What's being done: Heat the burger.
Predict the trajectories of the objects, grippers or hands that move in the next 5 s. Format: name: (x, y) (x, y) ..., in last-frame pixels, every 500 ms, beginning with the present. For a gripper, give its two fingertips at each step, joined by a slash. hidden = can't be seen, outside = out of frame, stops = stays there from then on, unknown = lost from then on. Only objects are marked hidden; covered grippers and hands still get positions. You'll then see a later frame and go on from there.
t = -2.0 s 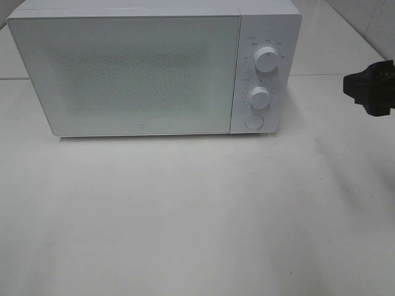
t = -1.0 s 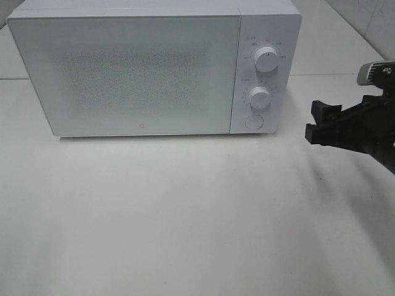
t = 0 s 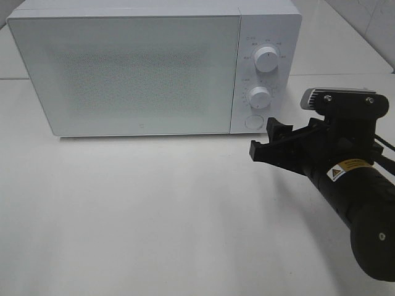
white microwave door: (131, 76) (131, 76) (131, 76) (131, 76) (131, 76) (131, 76) (131, 76) (131, 76) (128, 84) (111, 115) (70, 141)
right gripper: (291, 129)/(296, 129) (291, 129)/(295, 132) (291, 138)/(292, 141) (278, 144)/(279, 147) (265, 134)/(266, 137) (261, 125)/(262, 128) (256, 122)/(257, 125) (254, 121)/(255, 123) stops

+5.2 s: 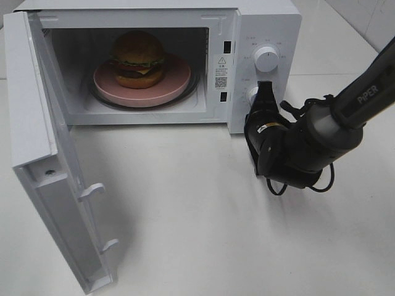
right gripper: (254, 120)/(254, 122) (256, 125)/(257, 128) (250, 134)/(250, 138) (241, 154)/(239, 162) (243, 153)/(240, 163) (250, 131)/(247, 146) (253, 114)/(251, 140) (223, 91)/(240, 124) (197, 84)/(217, 121) (174, 81)/(191, 123) (160, 83)/(172, 123)

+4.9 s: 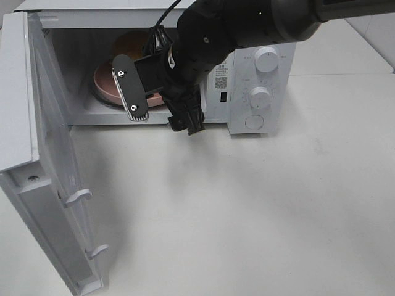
pink plate: (143, 80) (143, 80) (143, 80) (143, 80) (149, 78) (146, 84) (144, 92) (148, 101) (166, 112) (186, 121) (208, 126)
burger: (138, 60) (138, 60) (138, 60) (138, 60) (146, 57) (140, 62) (137, 69) (141, 76) (156, 86) (176, 92) (199, 93)
right gripper: (160, 83)/(173, 123) (159, 83)/(167, 119) (156, 84)/(160, 117) (154, 96)/(156, 105) (156, 96)/(157, 104) (158, 103)/(159, 111) (162, 113)/(162, 120) (173, 125)/(174, 132) (196, 138)/(196, 145) (217, 150)/(218, 157) (237, 163)/(234, 173)

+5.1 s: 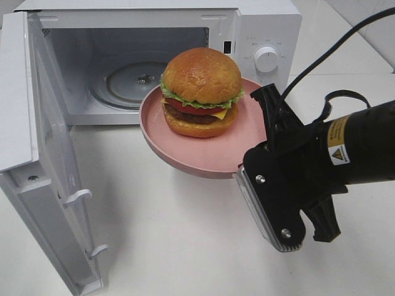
pink plate: (210, 126) (248, 141) (304, 149) (358, 146) (394, 143) (394, 142) hidden hidden hidden hidden hidden
burger: (202, 92) (237, 104) (292, 109) (349, 108) (394, 110) hidden hidden hidden hidden hidden hidden
right gripper: (239, 165)/(236, 175) (279, 184)/(284, 196) (330, 197)/(336, 210) (368, 197)/(372, 212) outside outside outside outside (394, 213)/(394, 221) (390, 219)/(389, 227) (382, 231)/(379, 240)

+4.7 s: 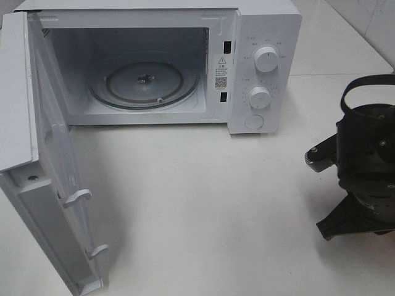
right gripper: (383, 223)/(381, 232) (382, 239)/(377, 248) (378, 234)/(364, 245) (386, 231)/(373, 242) outside outside outside outside outside outside outside

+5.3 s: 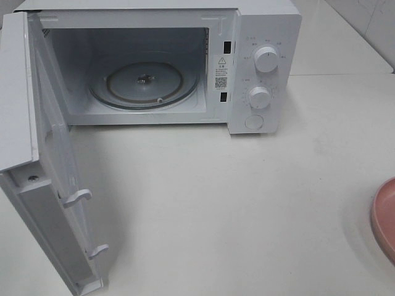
white microwave door: (46, 151) (46, 151) (46, 151) (46, 151) (46, 151) (57, 145) (105, 117) (126, 92) (130, 82) (131, 78) (131, 78)
left gripper: outside outside outside outside outside outside (66, 118)/(69, 122) (115, 107)/(119, 110) (155, 90)/(159, 92) (183, 72)/(188, 73) (201, 57)/(205, 59)

